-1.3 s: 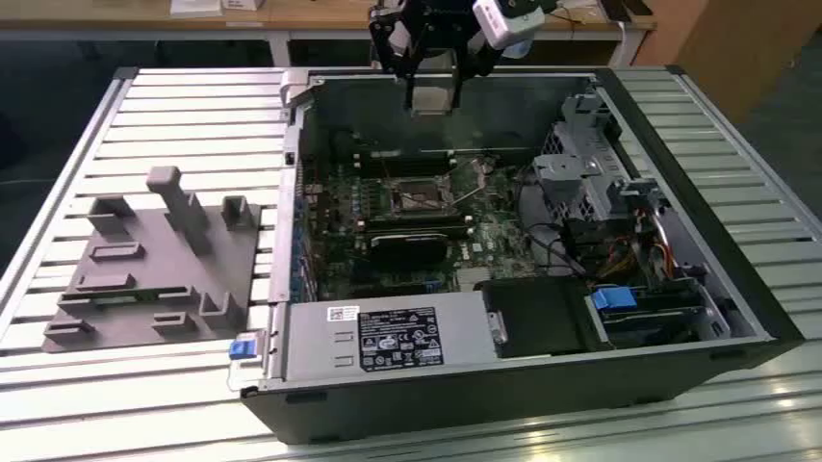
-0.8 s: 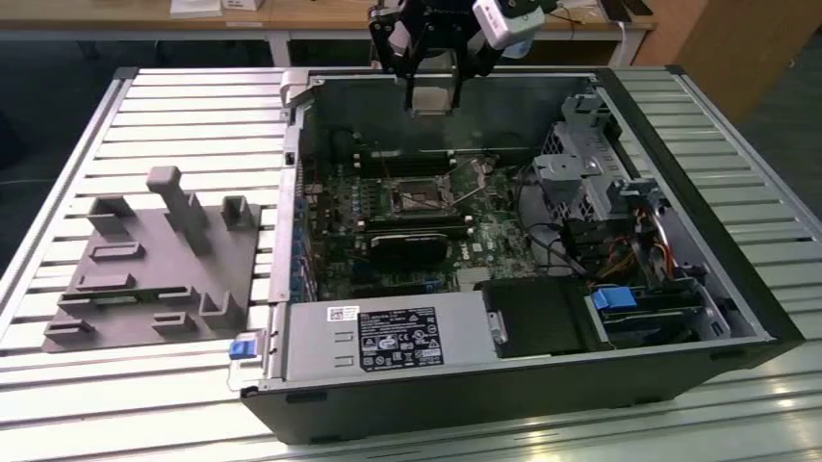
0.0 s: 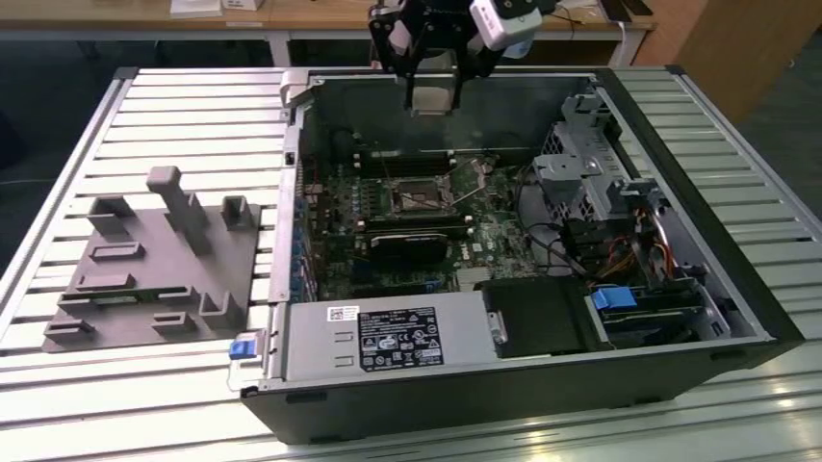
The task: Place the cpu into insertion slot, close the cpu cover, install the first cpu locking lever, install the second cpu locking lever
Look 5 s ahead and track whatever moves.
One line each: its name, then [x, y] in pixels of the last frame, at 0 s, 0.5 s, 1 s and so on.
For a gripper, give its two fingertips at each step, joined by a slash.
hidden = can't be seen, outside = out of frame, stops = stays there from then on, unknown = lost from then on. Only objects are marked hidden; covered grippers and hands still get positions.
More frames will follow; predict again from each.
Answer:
gripper: [448, 118]/[411, 116] [449, 119]/[412, 116] [450, 120]/[413, 115] [451, 121]/[414, 115] [452, 123]/[415, 115] [452, 124]/[417, 114] [453, 126]/[418, 114] [453, 128]/[420, 115] [454, 130]/[421, 115] stops

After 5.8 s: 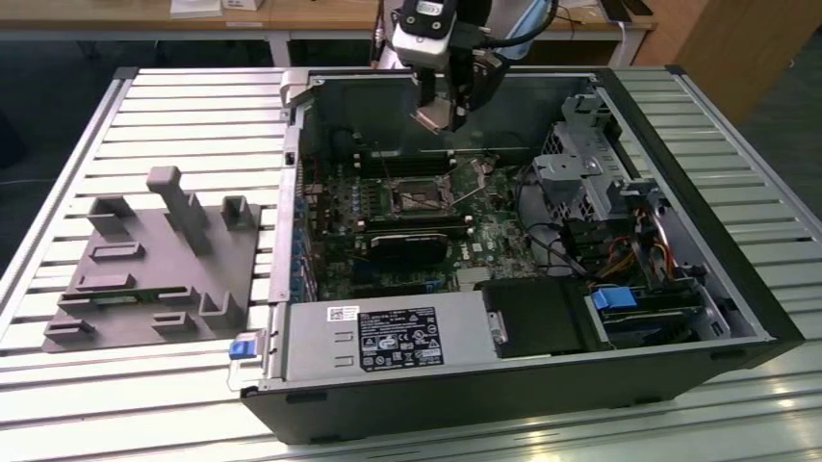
gray CPU chip: [434, 114] [434, 116] [433, 119] [433, 121] [432, 124] [432, 126] [432, 129] [431, 132] [430, 135] [429, 138] [428, 142]
gripper: [453, 140]/[427, 120] [452, 143]/[428, 122] [450, 146]/[429, 124] [449, 149]/[429, 126] [447, 151]/[430, 127] [446, 154]/[431, 129] [444, 156]/[431, 131] [442, 158]/[432, 133] [440, 161]/[432, 136] [439, 164]/[431, 139] [438, 168]/[430, 142]

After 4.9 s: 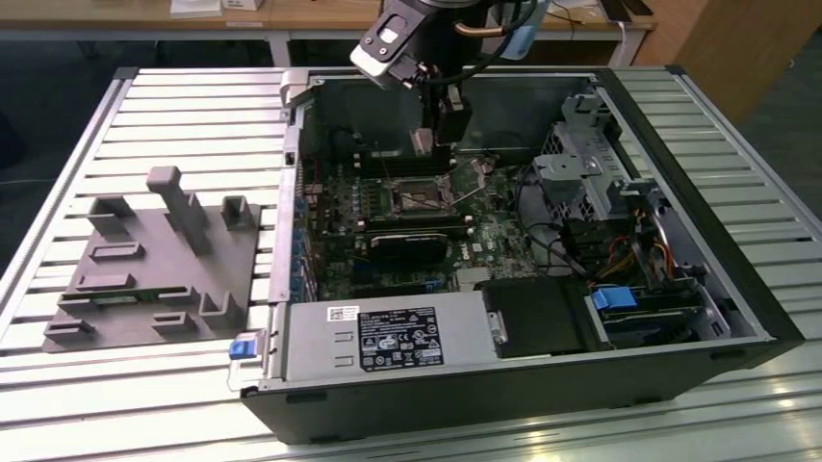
gray CPU chip: [428, 141] [428, 144] [428, 146] [427, 149] [427, 151] [426, 154] [426, 159] [425, 162] [425, 166] [425, 170] [425, 174]
gripper: [438, 167]/[430, 142] [437, 170]/[429, 145] [436, 172]/[429, 147] [436, 174]/[429, 149] [436, 176]/[429, 152] [436, 180]/[428, 155] [435, 184]/[428, 159] [434, 187]/[427, 162] [433, 190]/[427, 165] [433, 194]/[427, 170] [433, 198]/[426, 174]

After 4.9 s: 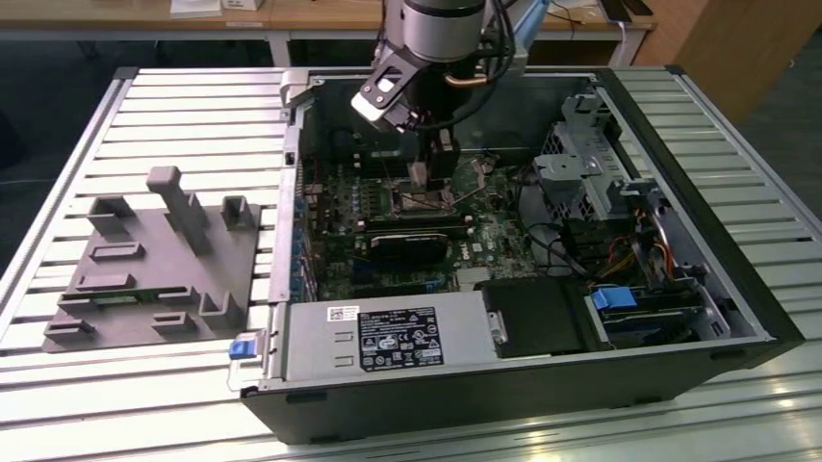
gray CPU chip: [425, 173] [425, 175] [424, 176] [423, 178] [421, 181] [419, 185] [419, 187] stops
gripper: [433, 197]/[427, 173] [432, 198]/[426, 174] [430, 197]/[425, 174] [428, 199]/[423, 176] [425, 202]/[421, 179] [424, 205]/[420, 182] [424, 208]/[419, 185] stops

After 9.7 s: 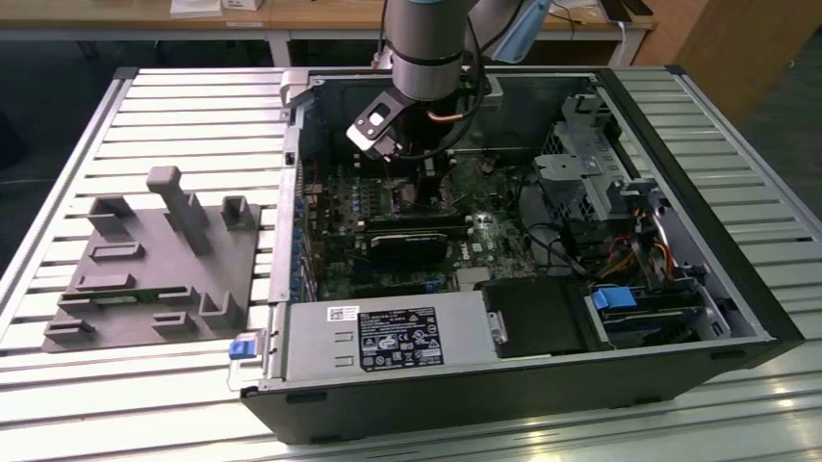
gripper: [422, 212]/[417, 187] [421, 207]/[418, 191] [420, 201]/[419, 196] [420, 198]/[420, 197] [420, 197]/[420, 197] [420, 197]/[420, 196] [420, 196]/[420, 195] [420, 193]/[420, 193] [421, 189]/[421, 189] [421, 183]/[421, 183] [422, 176]/[422, 176]

